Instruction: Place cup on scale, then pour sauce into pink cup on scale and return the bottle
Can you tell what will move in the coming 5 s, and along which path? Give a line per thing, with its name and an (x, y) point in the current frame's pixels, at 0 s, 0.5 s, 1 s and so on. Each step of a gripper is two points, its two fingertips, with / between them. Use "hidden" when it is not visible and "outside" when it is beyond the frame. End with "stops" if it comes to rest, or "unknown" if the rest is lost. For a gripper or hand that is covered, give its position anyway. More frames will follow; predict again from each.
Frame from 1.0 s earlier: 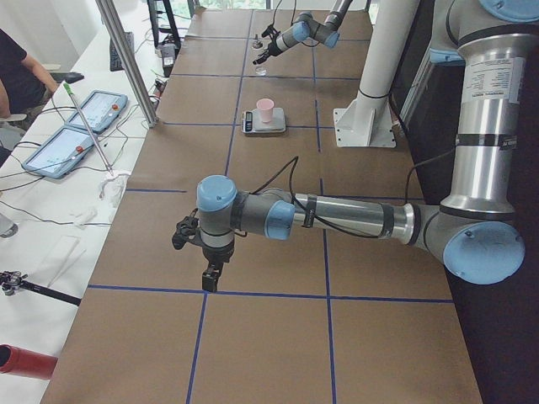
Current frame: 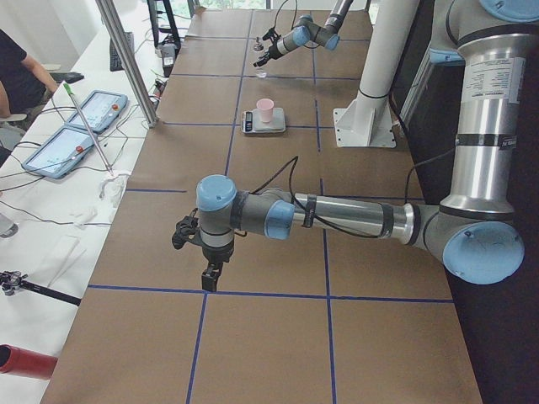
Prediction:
robot's right gripper: (255, 67)/(260, 61) (256, 67)/(260, 61) (256, 67)/(260, 61) (256, 67)/(260, 61) (256, 68)/(260, 61) (256, 68)/(262, 61) (259, 72)/(265, 62) (263, 72)/(269, 63) (274, 66)/(279, 57) (288, 61)/(293, 51) (285, 44)/(292, 37)

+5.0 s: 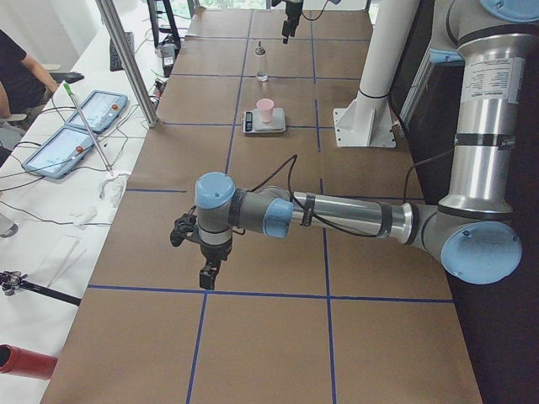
robot's left gripper: (211, 287)/(223, 261) (212, 288)/(224, 261) (212, 286)/(225, 260) (215, 288)/(227, 261) (218, 291)/(230, 264) (223, 295)/(234, 268) (228, 308)/(240, 279) (232, 311)/(242, 280) (230, 306)/(237, 275) (227, 298)/(232, 267) (221, 294)/(228, 264)
robot's right gripper: (286, 46)/(293, 39) (270, 24)/(275, 18) (257, 8)/(259, 2) (260, 2)/outside (269, 5)/outside (267, 7)/(264, 1) (265, 9)/(263, 2) (261, 10)/(261, 4) stops

